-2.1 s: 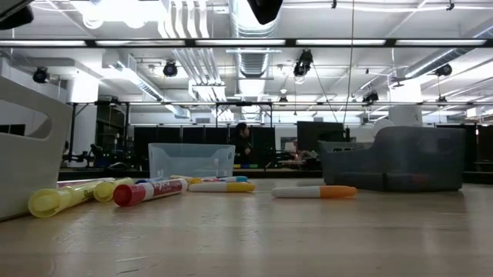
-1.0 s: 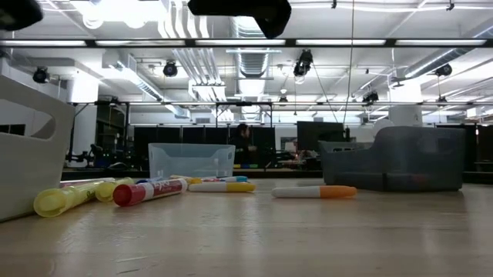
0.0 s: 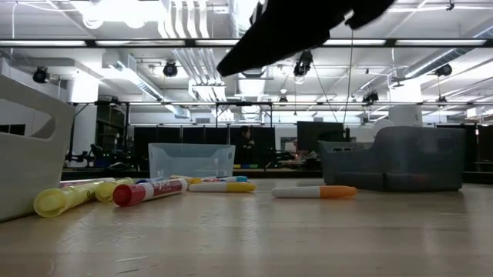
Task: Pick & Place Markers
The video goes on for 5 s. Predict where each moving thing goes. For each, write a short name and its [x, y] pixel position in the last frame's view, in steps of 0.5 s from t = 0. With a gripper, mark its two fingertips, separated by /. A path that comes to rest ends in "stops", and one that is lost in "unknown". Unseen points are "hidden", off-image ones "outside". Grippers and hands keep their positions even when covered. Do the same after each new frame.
red Expo marker: [150, 191] [150, 191] [150, 191] [150, 191] [146, 191] [149, 191] [175, 189] [205, 187] hidden hidden hidden
robot's right gripper: [221, 71]/[220, 73] [217, 104]/[215, 98] [216, 111]/[206, 108] [197, 106]/[187, 102] [170, 162]/[160, 154] [179, 207]/[167, 198] [214, 210]/[211, 209] [248, 148]/[245, 149] [253, 16]/[251, 22] outside outside

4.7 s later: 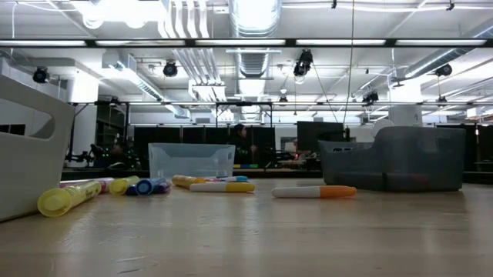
robot's right gripper: outside outside outside outside outside/[231, 15] [259, 53]/[256, 62] [265, 61]/[263, 67] [237, 79]/[235, 78] [230, 100]/[229, 98] [234, 90]/[234, 89] [234, 69]/[235, 67]

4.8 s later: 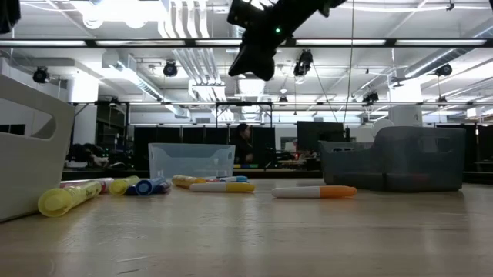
robot's left gripper: outside outside outside outside [112, 24]/[112, 11] [121, 93]/[129, 82] [50, 140]/[61, 143] [21, 145]/[31, 154] [29, 152]/[38, 162] [22, 160]/[17, 169] outside
robot's right gripper: [230, 75]/[231, 72] [239, 67]/[240, 65] [229, 74]/[231, 74] [233, 58]/[230, 60] [241, 76]/[239, 79] [241, 84]/[239, 86] [252, 102]/[249, 104] [249, 100]/[246, 102] [246, 96]/[243, 99] [244, 93]/[241, 96] [242, 92]/[239, 94]

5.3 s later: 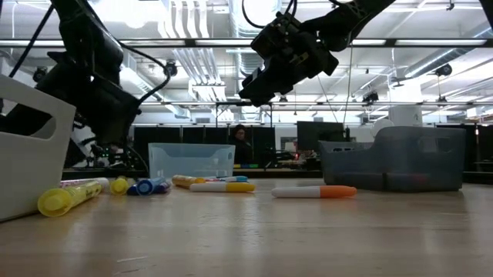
purple highlighter: hidden hidden [136, 122] [172, 93] [201, 71] [225, 70] [258, 82] [292, 95] [348, 113] hidden hidden
robot's left gripper: outside [31, 183]/[27, 184] [141, 123]/[141, 121] [184, 86]/[184, 84] [205, 72]/[205, 69] [214, 67]/[215, 65] [215, 71]/[216, 67] [218, 74]/[222, 68] [225, 78]/[228, 73] stops
robot's right gripper: [242, 91]/[239, 94] [241, 90]/[238, 92] [242, 91]/[239, 93] [221, 70]/[216, 80] [212, 47]/[206, 59] [209, 46]/[206, 53] [214, 53]/[212, 57] [264, 82]/[265, 86] [336, 109]/[338, 111] [354, 127]/[356, 129] [332, 119]/[337, 124]

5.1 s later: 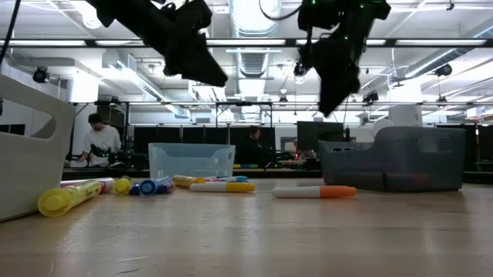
yellow highlighter: [122, 185] [122, 185] [122, 185] [122, 185] [122, 185] [139, 176] [169, 160] [206, 116] [234, 77] [243, 63] [247, 66]
blue highlighter: [155, 185] [155, 185] [155, 185] [155, 185] [155, 185] [171, 184] [199, 182] stops
white marker with navy cap: [136, 189] [136, 189] [136, 189] [136, 189] [136, 189] [151, 188] [178, 185] stops
white marker with yellow cap: [222, 187] [222, 187] [222, 187] [222, 187] [222, 187] [231, 188] [245, 189] stops
robot's left gripper: [222, 82]/[224, 78] [173, 120]/[167, 121] [135, 146]/[122, 150] [135, 160]/[118, 168] [135, 173]/[116, 181] [132, 179]/[123, 183] [152, 159]/[147, 162] [185, 117]/[182, 119] [215, 82]/[215, 83] [223, 74]/[222, 74] [223, 74]/[222, 75]
robot's right gripper: [320, 112]/[324, 117] [282, 98]/[284, 101] [283, 106]/[285, 108] [281, 104]/[283, 107] [277, 101]/[280, 104] [276, 100]/[279, 103] [276, 100]/[279, 103] [284, 111]/[285, 114] [262, 85]/[261, 93] [246, 55]/[247, 67] [245, 51]/[245, 60]

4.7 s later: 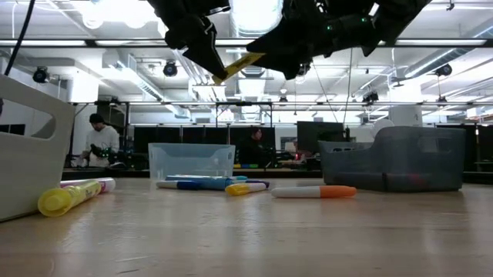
yellow highlighter: [243, 63] [250, 67] [258, 72] [278, 82] [348, 116] [356, 129] hidden hidden hidden hidden hidden
robot's left gripper: [223, 74]/[222, 75] [223, 74]/[222, 75] [224, 73]/[223, 74] [221, 72]/[221, 76] [217, 75]/[216, 79] [210, 80]/[210, 84] [201, 87]/[197, 91] [155, 104]/[144, 98] [108, 145]/[113, 140] [107, 164]/[116, 160] [101, 183]/[110, 179]
robot's right gripper: [245, 50]/[245, 62] [245, 54]/[245, 60] [248, 58]/[248, 61] [279, 73]/[280, 76] [352, 106]/[355, 109] [362, 117]/[365, 118] [355, 115]/[363, 120] [315, 83]/[321, 93] [298, 64]/[303, 73] stops

